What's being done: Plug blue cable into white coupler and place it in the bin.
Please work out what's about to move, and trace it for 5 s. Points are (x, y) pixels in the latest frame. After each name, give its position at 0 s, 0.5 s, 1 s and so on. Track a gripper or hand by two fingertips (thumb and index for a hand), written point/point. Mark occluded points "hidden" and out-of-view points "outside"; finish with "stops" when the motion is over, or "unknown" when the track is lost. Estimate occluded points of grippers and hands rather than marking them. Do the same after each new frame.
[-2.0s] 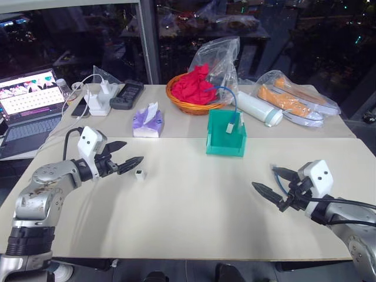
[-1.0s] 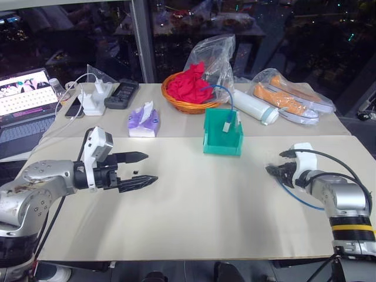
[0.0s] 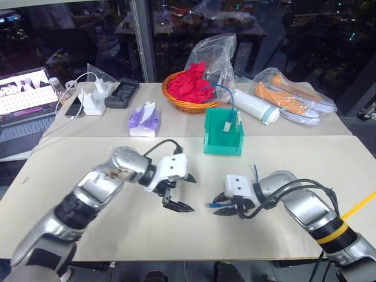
blue cable: (246, 194) (248, 197) (249, 197) (264, 183) (272, 169) (273, 165) (273, 164) (269, 159) (257, 158) (257, 157) (258, 147)
white coupler: hidden (140, 175) (140, 175) (140, 175) (140, 175) (140, 175) (140, 175) (140, 175) (140, 175) (140, 175) (158, 176)
left gripper: (195, 210)/(197, 182) (208, 217)/(205, 192) (214, 209)/(212, 195) (234, 196)/(232, 191) (238, 187)/(237, 183) (240, 184)/(239, 179) (230, 170)/(225, 164) (175, 107)/(153, 96) (143, 163)/(118, 160) (148, 175)/(125, 174) (167, 178)/(152, 175)
right gripper: (213, 213)/(212, 202) (226, 198)/(236, 176) (241, 197)/(254, 177) (247, 200)/(262, 184) (244, 200)/(255, 190) (243, 186)/(248, 180) (240, 177)/(242, 173) (233, 170)/(233, 166) (223, 169)/(224, 165) (223, 170)/(224, 166) (226, 167)/(227, 163)
human hand: outside outside outside outside outside outside (1, 152)/(3, 149) (2, 163)/(5, 167) (8, 159)/(9, 164) (6, 160)/(8, 166) (2, 161)/(5, 165)

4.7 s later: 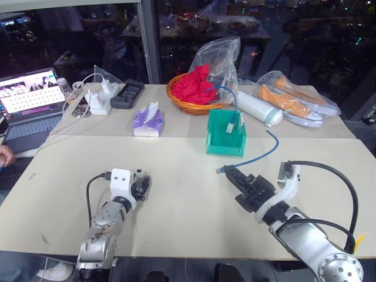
blue cable: (258, 156) (257, 141) (256, 126) (254, 150) (249, 161) (245, 163) (247, 161) (249, 157) (245, 161) stops
white coupler: (140, 175) (171, 177) (201, 179) (214, 194) (216, 194) (215, 194) (217, 192) (220, 191) (221, 196) (224, 196) (226, 195)
left gripper: (149, 175)/(130, 175) (178, 180)/(167, 175) (207, 184)/(203, 176) (219, 200)/(213, 190) (221, 200)/(214, 190) (220, 200)/(214, 190) (221, 199)/(215, 189) (225, 197)/(218, 188) (226, 203)/(220, 193) (229, 202)/(222, 192) (231, 202)/(224, 192)
right gripper: (224, 169)/(225, 165) (227, 166)/(229, 162) (230, 163)/(233, 159) (222, 173)/(225, 170) (222, 185)/(225, 181) (219, 187)/(222, 184) (221, 186)/(224, 183) (224, 184)/(227, 181) (225, 189)/(228, 187) (227, 190)/(230, 187) (228, 190)/(231, 186)

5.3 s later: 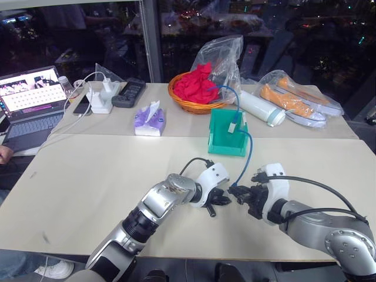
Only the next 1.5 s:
blue cable: (246, 161) (247, 150) (249, 124) (241, 113)
white coupler: (227, 195) (225, 185) (229, 159) (230, 142)
left gripper: (232, 202)/(224, 192) (222, 196)/(215, 183) (208, 185)/(196, 170) (204, 168)/(189, 156)
right gripper: (228, 189)/(231, 186) (227, 178)/(231, 174) (230, 146)/(234, 142) (230, 127)/(233, 123)

